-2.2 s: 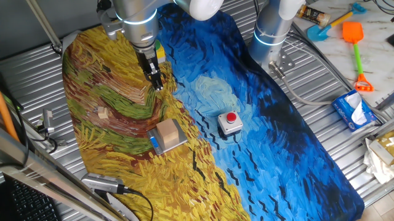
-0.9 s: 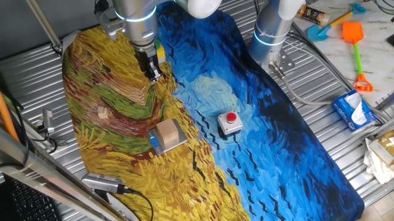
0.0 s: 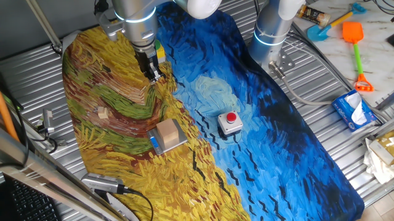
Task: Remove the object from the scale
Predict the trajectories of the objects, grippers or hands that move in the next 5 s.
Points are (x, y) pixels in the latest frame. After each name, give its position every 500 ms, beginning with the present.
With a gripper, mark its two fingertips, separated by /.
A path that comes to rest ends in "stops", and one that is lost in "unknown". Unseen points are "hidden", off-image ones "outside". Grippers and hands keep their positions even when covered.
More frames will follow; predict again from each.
gripper: (153, 82)/(153, 82) (153, 82)/(153, 82) (153, 82)/(153, 82) (153, 89)/(153, 89) (154, 92)/(152, 88) stops

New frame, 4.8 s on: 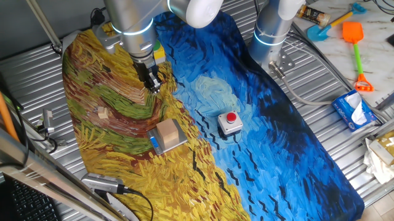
gripper: (154, 93)/(151, 89) (154, 93)/(151, 89) (154, 93)/(151, 89) (154, 93)/(151, 89) (154, 93)/(151, 89) (153, 86)/(151, 82) (153, 87)/(150, 83) (156, 103)/(154, 99) (161, 113)/(159, 108) stops

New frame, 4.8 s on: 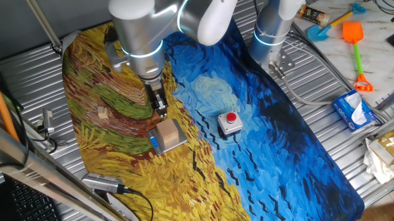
gripper: (163, 116)/(159, 107) (161, 114)/(159, 110) (161, 114)/(159, 110) (162, 114)/(159, 110) (162, 114)/(159, 110) (166, 118)/(163, 114) (169, 126)/(165, 119) (171, 129)/(164, 117) (171, 131)/(164, 118) stops

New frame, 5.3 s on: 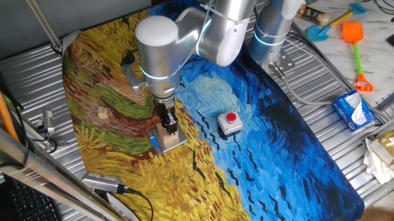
large wooden block: (167, 132) (167, 132) (167, 132) (167, 132) (167, 132) (167, 132) (165, 128) (163, 121) (160, 113) (157, 109) (157, 108)
gripper: (171, 134)/(164, 122) (171, 134)/(164, 122) (171, 132)/(163, 120) (171, 132)/(164, 121) (171, 134)/(164, 122) (171, 133)/(164, 122) (169, 129)/(162, 118) (166, 120)/(158, 110) (163, 113)/(155, 104) (162, 109)/(153, 99) (161, 109)/(152, 100)

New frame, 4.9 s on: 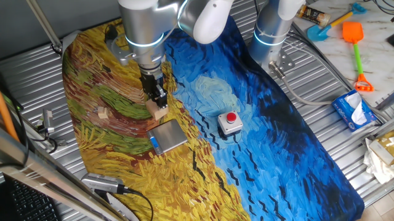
gripper: (161, 109)/(153, 100) (160, 110)/(152, 101) (161, 112)/(152, 104) (161, 113)/(153, 104) (161, 113)/(153, 105) (162, 112)/(153, 104) (162, 112)/(153, 104) (162, 112)/(153, 104) (161, 108)/(152, 100) (161, 101)/(151, 93) (161, 98)/(152, 90)

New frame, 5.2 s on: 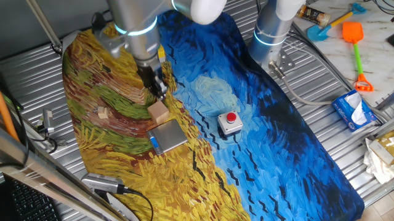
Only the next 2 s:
gripper: (161, 100)/(155, 94) (165, 115)/(165, 115) (169, 123)/(169, 123) (173, 121)/(173, 121) (173, 120)/(173, 120)

